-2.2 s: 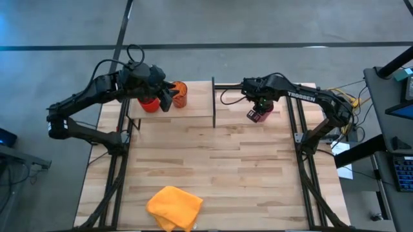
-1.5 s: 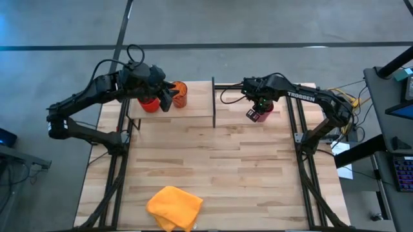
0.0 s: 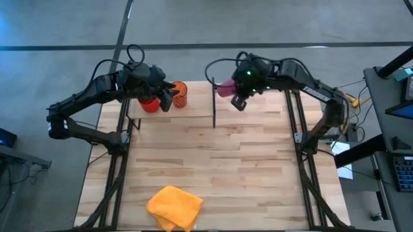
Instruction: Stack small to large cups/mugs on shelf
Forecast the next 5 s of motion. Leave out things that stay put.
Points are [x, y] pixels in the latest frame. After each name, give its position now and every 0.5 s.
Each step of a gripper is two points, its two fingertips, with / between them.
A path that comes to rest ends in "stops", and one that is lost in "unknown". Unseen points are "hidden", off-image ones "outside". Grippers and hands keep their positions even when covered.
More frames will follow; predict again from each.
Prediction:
pink plastic cup: [228, 88] [212, 95] [206, 97] [206, 98] [205, 99] [204, 98] [204, 98] [204, 97] stops
robot's left gripper: [175, 86]/[178, 90] [174, 89]/[178, 92] [187, 93]/[191, 97] [195, 95]/[199, 98] [195, 94]/[198, 98] [195, 93]/[198, 96] [192, 90]/[196, 94] [190, 89]/[194, 93] stops
robot's right gripper: [234, 91]/[234, 91] [213, 95]/[213, 95] [210, 99]/[210, 99] [211, 100]/[211, 100] [210, 100]/[210, 100] [208, 99]/[208, 99] [209, 99]/[209, 99] [209, 97]/[209, 97] [210, 99]/[211, 97] [207, 97]/[207, 95] [199, 93]/[200, 90]

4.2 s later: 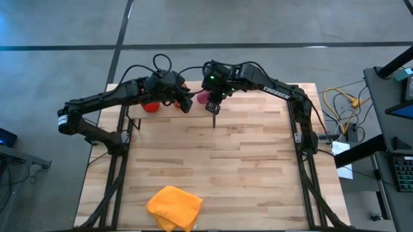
robot's left gripper: [190, 90]/[193, 94] [189, 89]/[192, 93] [188, 89]/[192, 93] [178, 86]/[181, 90] [161, 86]/[164, 91] [150, 97]/[150, 98] [143, 98]/[143, 98] [132, 99]/[132, 99] [125, 106]/[125, 106] [121, 107]/[121, 107] [129, 110]/[129, 110]
robot's right gripper: [208, 99]/[209, 96] [203, 95]/[203, 92] [198, 91]/[199, 89] [217, 95]/[218, 93] [231, 100]/[231, 99] [249, 96]/[249, 96] [260, 107]/[260, 107] [254, 112]/[254, 112] [260, 119]/[260, 119] [282, 117]/[282, 117] [273, 121]/[273, 121]

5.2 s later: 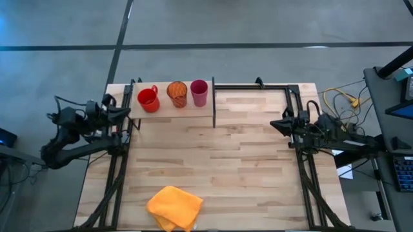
robot's left gripper: [134, 109]/[134, 109] [149, 116]/[149, 116] [153, 121]/[153, 121] [155, 123]/[155, 123] [159, 126]/[159, 126] stops
robot's right gripper: [270, 122]/[270, 122] [269, 123]/[269, 123] [268, 124]/[268, 124] [263, 128]/[263, 128] [261, 131]/[261, 131] stops

